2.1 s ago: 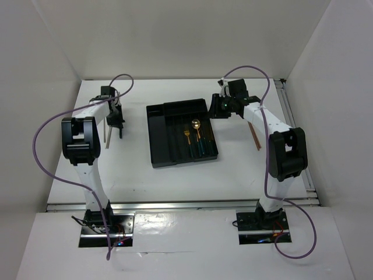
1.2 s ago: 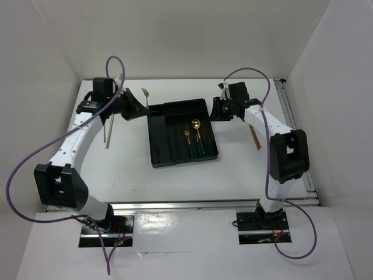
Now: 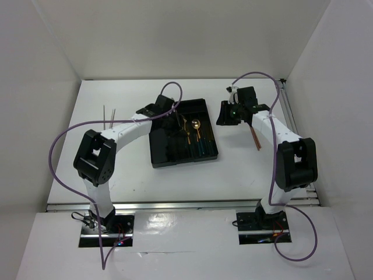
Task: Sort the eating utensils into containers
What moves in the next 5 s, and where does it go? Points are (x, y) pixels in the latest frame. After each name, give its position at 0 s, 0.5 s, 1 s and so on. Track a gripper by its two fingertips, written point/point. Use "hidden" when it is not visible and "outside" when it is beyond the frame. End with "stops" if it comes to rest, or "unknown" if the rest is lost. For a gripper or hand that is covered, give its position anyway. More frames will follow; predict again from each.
gold fork with dark green handle: (186, 131) (190, 139) (190, 139) (191, 140) stops
robot's left gripper: (186, 136)/(186, 136) (190, 140)/(190, 140) (191, 139)/(191, 139) (191, 140)/(191, 140) (189, 141)/(198, 137) (170, 108)/(188, 108) (131, 118)/(150, 119) (122, 120)/(141, 120) (127, 122)/(144, 121) stops
robot's right gripper: (217, 123)/(222, 123) (218, 124)/(223, 124) (220, 123)/(224, 124) (220, 123)/(225, 123) (222, 124)/(226, 124) (226, 130)/(230, 130) (246, 128)/(252, 127) (249, 130)/(258, 129) (257, 132)/(263, 131) stops

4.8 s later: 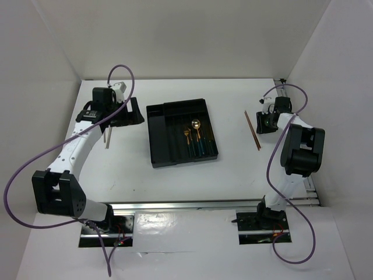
white chopstick: (258, 129) (258, 129) (258, 129) (255, 128) (251, 128) (248, 128) (247, 128) (246, 127) (246, 126) (234, 102) (196, 118)
copper chopstick: (252, 131) (251, 131) (251, 131) (250, 131) (248, 132) (245, 132) stops
copper chopstick: (253, 129) (253, 129) (254, 129) (251, 127) (246, 126) (244, 127) stops
robot's left gripper: (127, 122)/(144, 119) (127, 122)/(143, 120) (127, 122)/(144, 120) (128, 122)/(145, 119) (127, 122)/(144, 119) (128, 122)/(145, 119) (129, 122)/(145, 119) (128, 122)/(144, 119) (127, 122)/(143, 119) (125, 126)/(141, 123) (114, 124)/(132, 119)
robot's right gripper: (257, 132)/(262, 131) (255, 133)/(260, 132) (254, 133)/(259, 131) (252, 130)/(253, 130) (249, 128)/(250, 128) (246, 129)/(246, 129) (245, 131)/(247, 130) (246, 129)/(247, 128) (246, 126)/(246, 126) (240, 106)/(241, 106) (195, 123)/(195, 123)

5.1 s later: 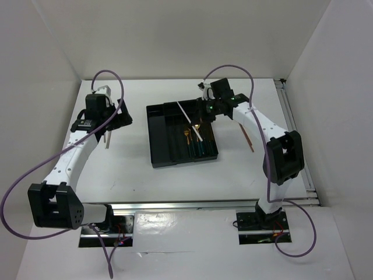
white chopstick: (189, 121) (169, 123) (162, 125) (161, 133) (159, 138) (155, 141) stops
robot's left gripper: (113, 124)/(131, 118) (110, 124)/(128, 118) (107, 125)/(125, 119) (107, 127)/(125, 121) (107, 128)/(125, 122) (111, 129)/(129, 125) (108, 136)/(119, 134) (102, 127)/(110, 126) (99, 129)/(108, 128) stops
robot's right gripper: (192, 124)/(192, 124) (170, 126)/(170, 126) (163, 129)/(163, 129) (162, 135)/(162, 135) (158, 137)/(163, 140) (165, 126)/(171, 127) (208, 102)/(215, 101) (213, 108)/(220, 107) stops

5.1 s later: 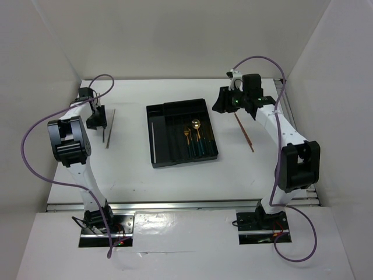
silver chopstick: (104, 124) (104, 124) (105, 124) (107, 125) (117, 109) (148, 128) (156, 130) (159, 133) (162, 136) stops
robot's left gripper: (96, 129)/(105, 127) (99, 129)/(106, 128) (102, 128)/(103, 128) (105, 128)/(105, 128) (113, 105)/(113, 105) (153, 136)/(153, 136) (155, 130)/(155, 130) (153, 127)/(157, 122) (121, 102)/(133, 98) (117, 113)/(130, 109) (116, 112)/(129, 108)
robot's right gripper: (212, 108)/(219, 107) (212, 108)/(219, 107) (212, 108)/(218, 107) (213, 108)/(218, 107) (213, 109)/(218, 108) (213, 110)/(219, 109) (215, 112)/(220, 111) (217, 112)/(223, 110) (242, 128)/(248, 126) (250, 143)/(255, 140) (248, 154)/(252, 152)

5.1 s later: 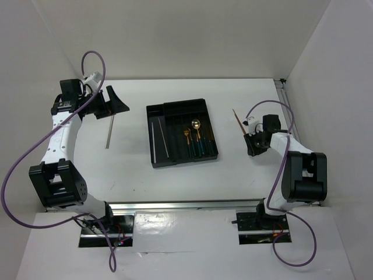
copper chopstick: (244, 133) (243, 132) (242, 131) (242, 131) (240, 130) (227, 109) (191, 113) (172, 123) (160, 130) (159, 137) (162, 140)
robot's left gripper: (116, 113)/(129, 108) (113, 113)/(127, 108) (112, 111)/(127, 106) (112, 114)/(126, 109) (110, 116)/(125, 110) (113, 127)/(129, 122) (105, 123)/(122, 116) (101, 120)/(118, 112) stops
robot's right gripper: (248, 154)/(252, 152) (249, 151)/(253, 150) (248, 146)/(252, 145) (245, 142)/(247, 141) (245, 139)/(246, 138) (237, 123)/(237, 123) (195, 120)/(195, 120) (177, 129)/(177, 129) (163, 136)/(163, 136) (160, 142)/(160, 142) (163, 132)/(171, 134)

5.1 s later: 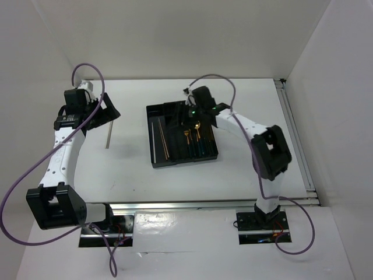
copper chopstick: hidden (241, 125) (241, 125) (241, 125) (241, 125) (239, 120) (214, 113) (170, 120) (161, 135) (160, 140) (161, 140)
robot's left gripper: (102, 121)/(119, 114) (109, 126)/(125, 120) (110, 124)/(126, 119) (110, 123)/(126, 118) (110, 123)/(126, 118) (110, 123)/(127, 117) (104, 128)/(121, 122) (94, 126)/(112, 118) (92, 125)/(110, 117) (96, 128)/(114, 123) (100, 135)/(113, 132)
robot's right gripper: (169, 127)/(177, 128) (226, 122)/(233, 118) (246, 131)/(252, 128) (243, 138)/(251, 134) (243, 134)/(248, 132) (245, 132)/(245, 132) (230, 104)/(230, 104) (171, 128)/(171, 128) (162, 136)/(162, 136) (157, 134)/(163, 138) (183, 99)/(188, 99)

